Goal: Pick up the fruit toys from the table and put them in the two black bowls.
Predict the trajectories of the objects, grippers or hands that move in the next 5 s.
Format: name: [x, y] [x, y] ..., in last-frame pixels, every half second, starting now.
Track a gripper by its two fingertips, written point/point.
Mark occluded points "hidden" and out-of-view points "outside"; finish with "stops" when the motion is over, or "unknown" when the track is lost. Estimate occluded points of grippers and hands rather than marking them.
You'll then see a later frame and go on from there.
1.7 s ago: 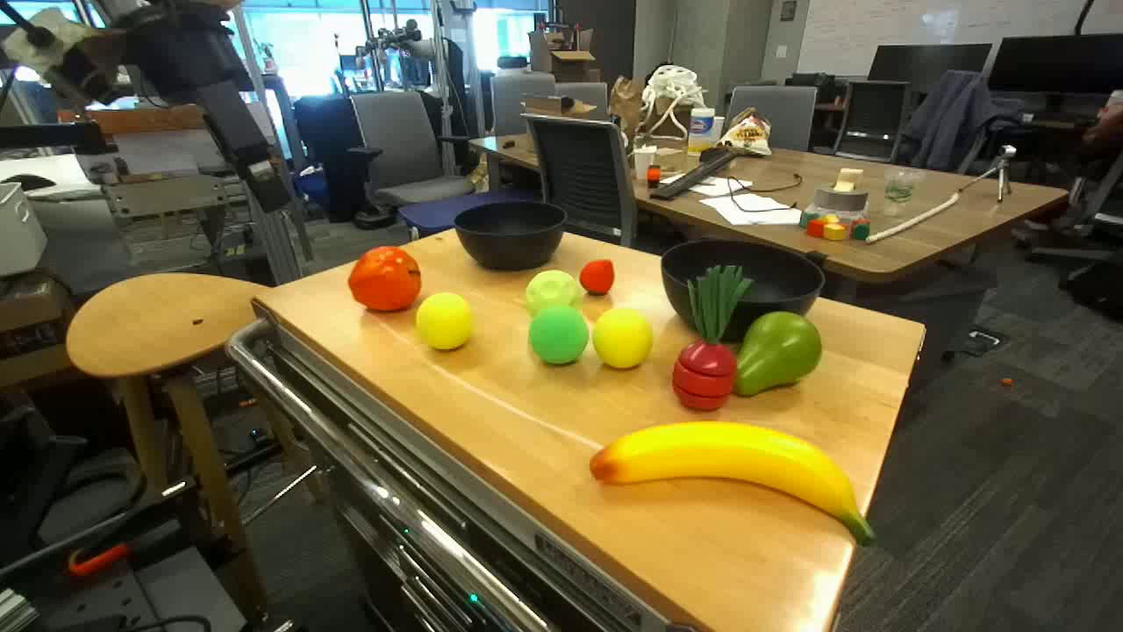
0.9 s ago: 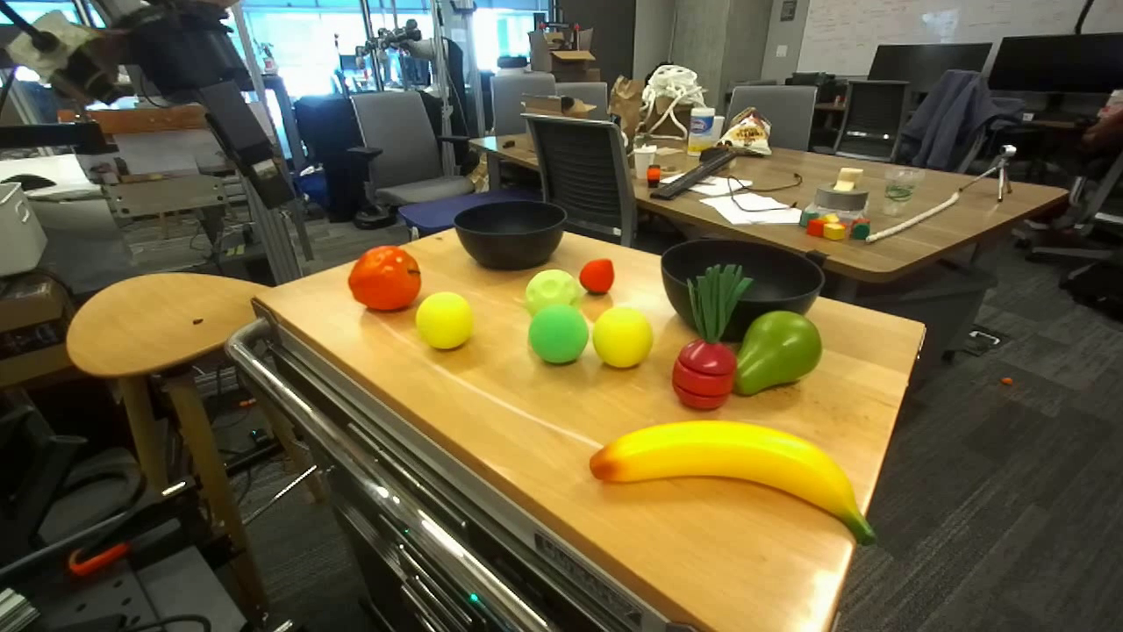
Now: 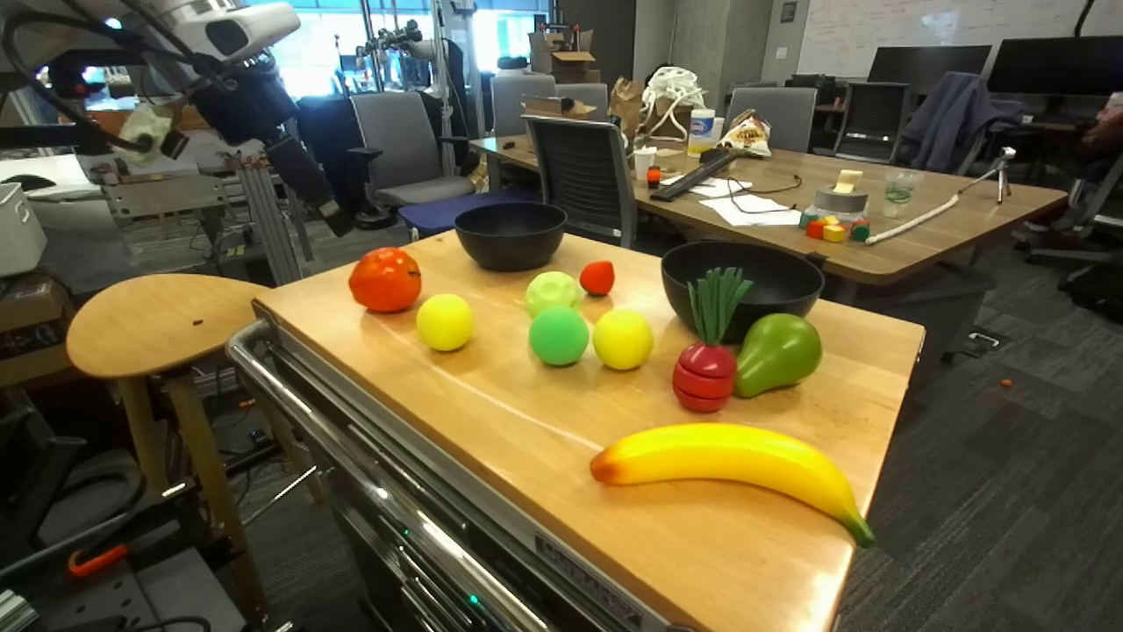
red toy apple: [384, 279] [388, 279] [392, 274] [400, 276] [405, 284] [399, 288] [390, 289] [393, 261] [462, 130] [655, 12] [767, 12]
gripper: [348, 228]/[335, 217] [381, 259]/[365, 251] [400, 266]/[381, 258] [399, 252]/[377, 240] [418, 261]/[397, 246] [433, 287]/[415, 270] [436, 302]/[422, 289] [422, 296]/[411, 282] [506, 131]/[491, 129] outside outside

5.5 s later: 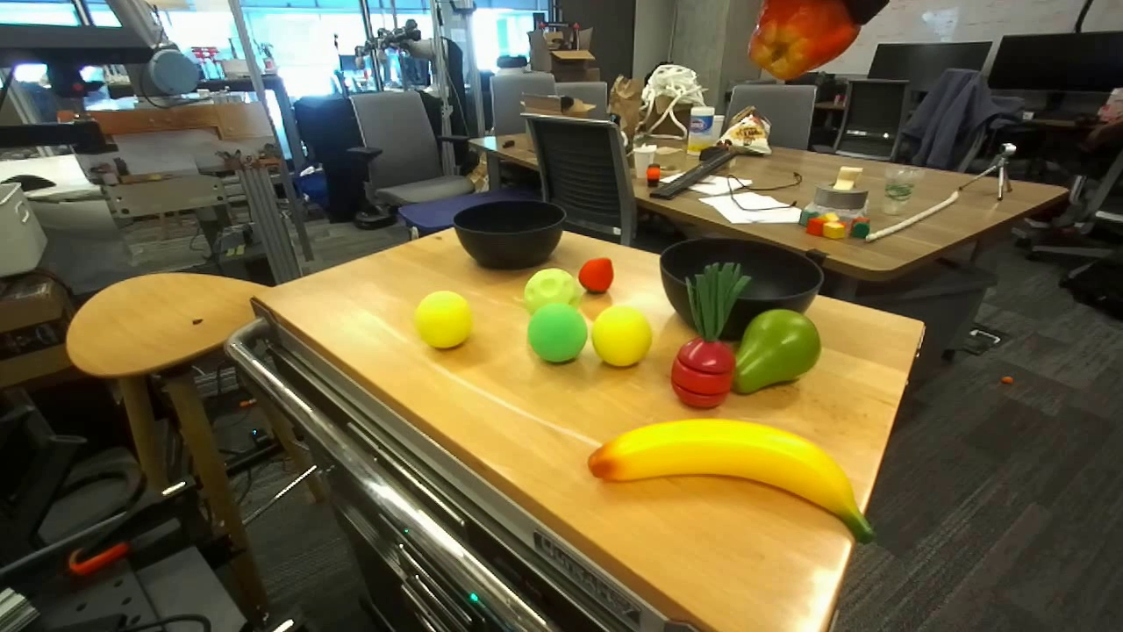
red toy apple: [804, 30] [740, 124] [678, 183] [745, 135] [799, 81] [811, 60] [818, 47] [745, 224] [727, 276] stops
green toy pear: [777, 353] [777, 353] [777, 353] [777, 353] [777, 353] [777, 353] [777, 353] [794, 371] [801, 405] [802, 414] [802, 414]
gripper: [881, 18]/[843, 25] [799, 142]/[775, 137] [722, 217]/[712, 200] [814, 168]/[796, 153] [889, 83]/[868, 78] [897, 56]/[878, 52] [897, 56]/[879, 52] [819, 55]/[802, 54] [683, 41]/[678, 42] [656, 78]/[633, 76] [602, 101]/[571, 92]

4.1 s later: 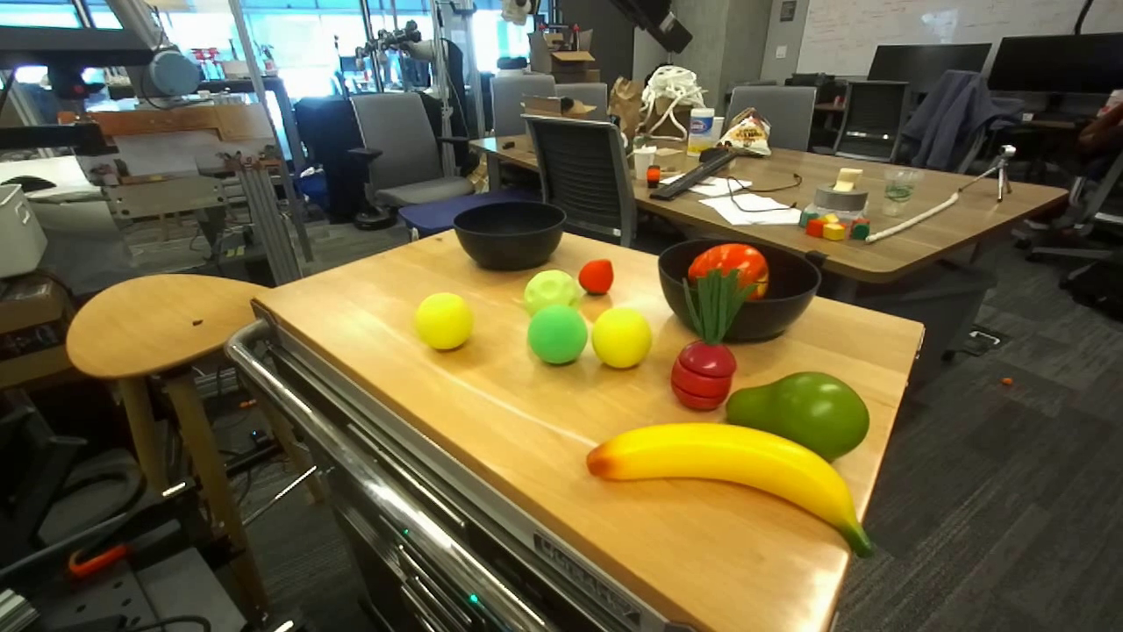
yellow toy banana: [737, 469] [737, 469] [737, 469] [737, 469] [737, 469] [737, 469] [737, 469] [737, 469] [737, 469] [737, 469] [724, 366]
green toy pear: [802, 414] [802, 414] [802, 414] [802, 414] [802, 414] [802, 414] [802, 414] [802, 414] [802, 414] [802, 414] [780, 367]
gripper: [686, 42]/[677, 42] [636, 90]/[607, 84] [602, 101]/[571, 92] [568, 116]/[546, 114] [549, 73]/[520, 59] [540, 97]/[513, 81] [621, 134]/[601, 98] [684, 332]/[669, 254] [674, 458]/[653, 377] [692, 499]/[666, 442] [696, 419]/[679, 392]

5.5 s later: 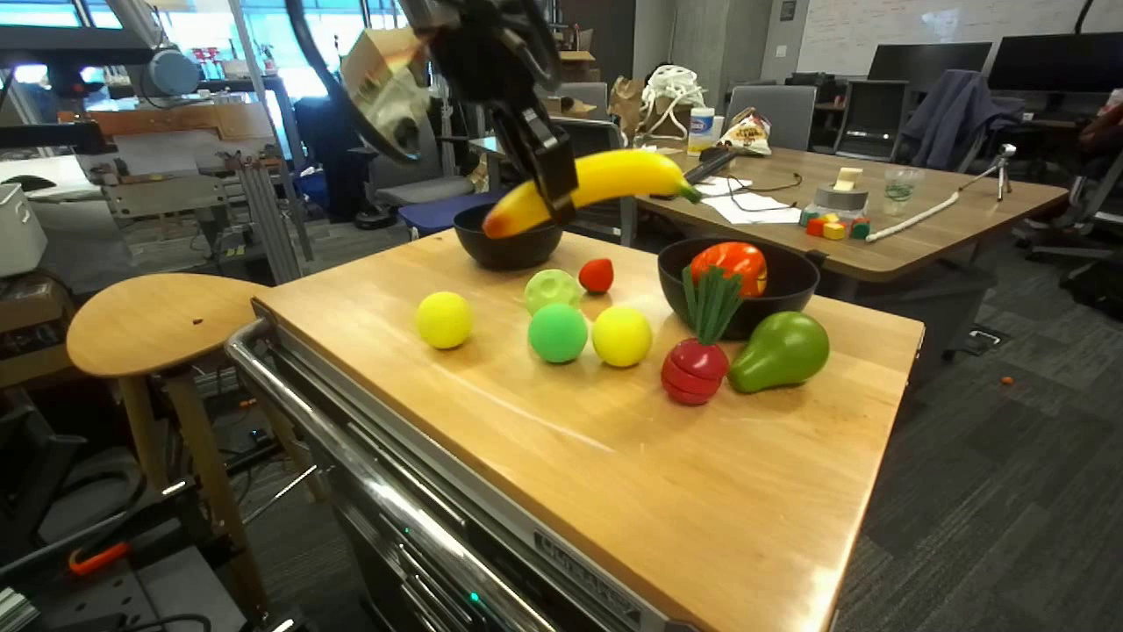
yellow toy banana: [590, 184] [492, 135] [471, 95] [547, 153] [560, 204] [551, 204] [541, 197] [537, 192] [537, 190] [525, 190] [517, 191]
green toy pear: [781, 353] [789, 361] [805, 377] [809, 382] [815, 401] [813, 395] [813, 401] [814, 405] [813, 394] [814, 396] [814, 407]
gripper: [565, 222]/[550, 206] [478, 162]/[461, 152] [461, 115]/[441, 108] [541, 179]/[522, 171] [563, 234]/[545, 226] [565, 229]/[532, 217] [569, 228]/[523, 214] [562, 230]/[542, 222] [548, 208]/[547, 208] [526, 193]/[526, 193] [519, 191]/[509, 188]

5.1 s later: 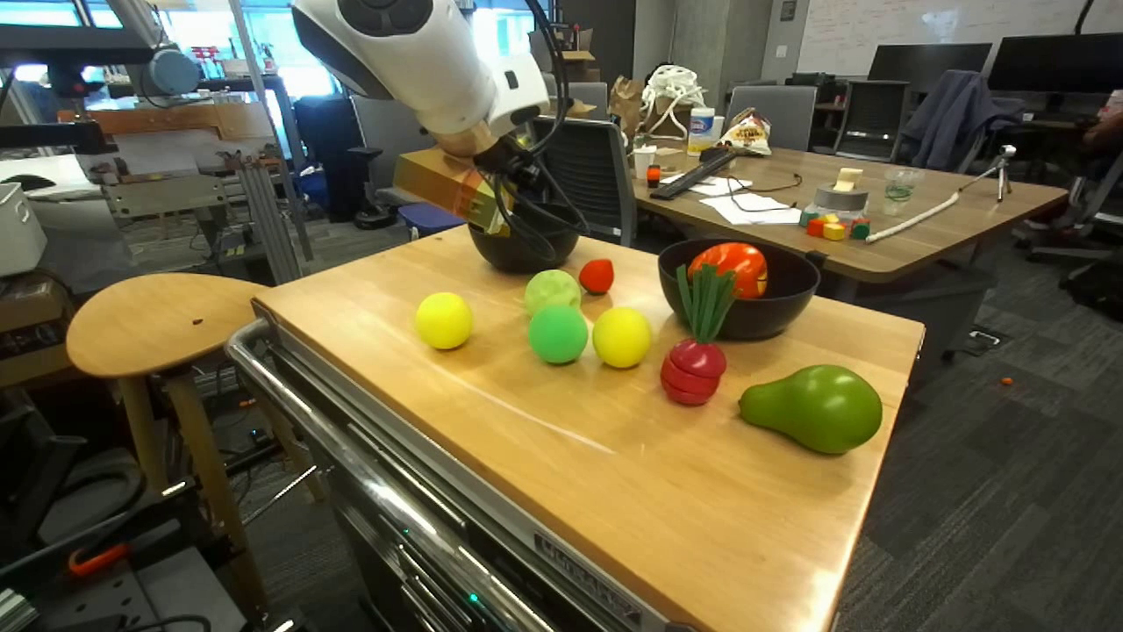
yellow toy banana: [516, 191] [519, 200] [531, 209] [543, 219] stops
gripper: [521, 191]/[507, 185] [546, 172]/[502, 155] [557, 162]/[505, 142] [570, 172]/[520, 154] [574, 180]/[525, 164] [572, 242]/[522, 227] [569, 245]/[510, 242] [560, 271]/[501, 264] [555, 321]/[502, 302] [562, 300]/[508, 286] [560, 278]/[504, 271]

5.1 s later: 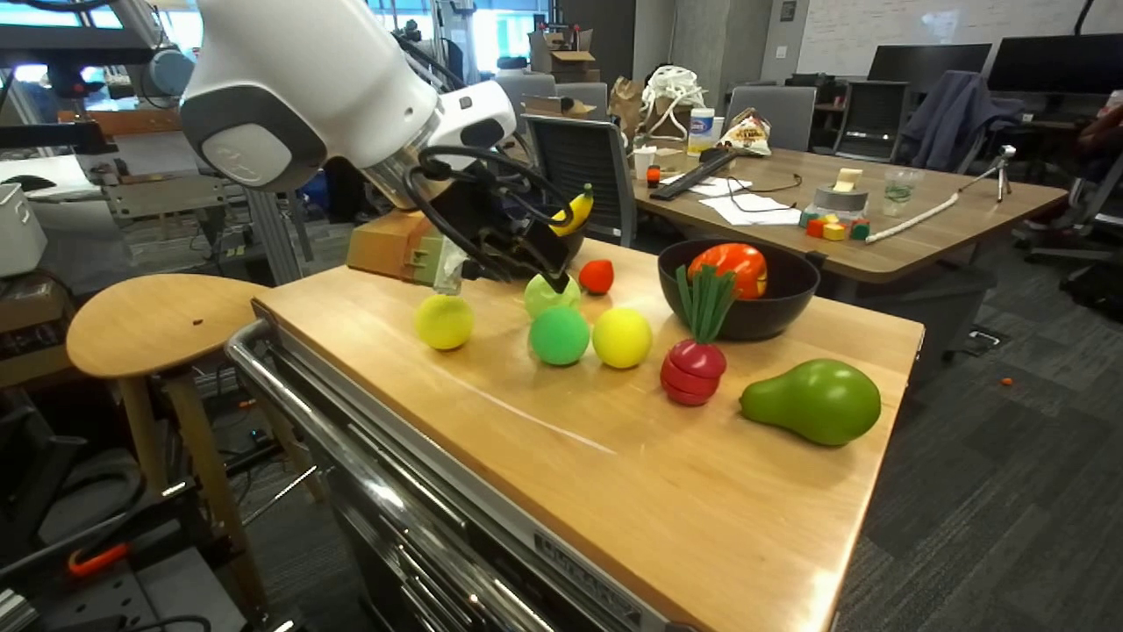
small light green toy fruit: [553, 295] [551, 297] [556, 294] [551, 263] [515, 137] [504, 95] [530, 202] [529, 240] stops
gripper: [560, 284]/[504, 276] [569, 297]/[514, 287] [574, 287]/[539, 282] [561, 277]/[549, 276] [514, 101]/[506, 102] [511, 93]/[503, 93] [536, 203]/[530, 201] [544, 227]/[513, 215] [503, 197]/[463, 167] [493, 163]/[450, 134] [466, 141]/[411, 130]

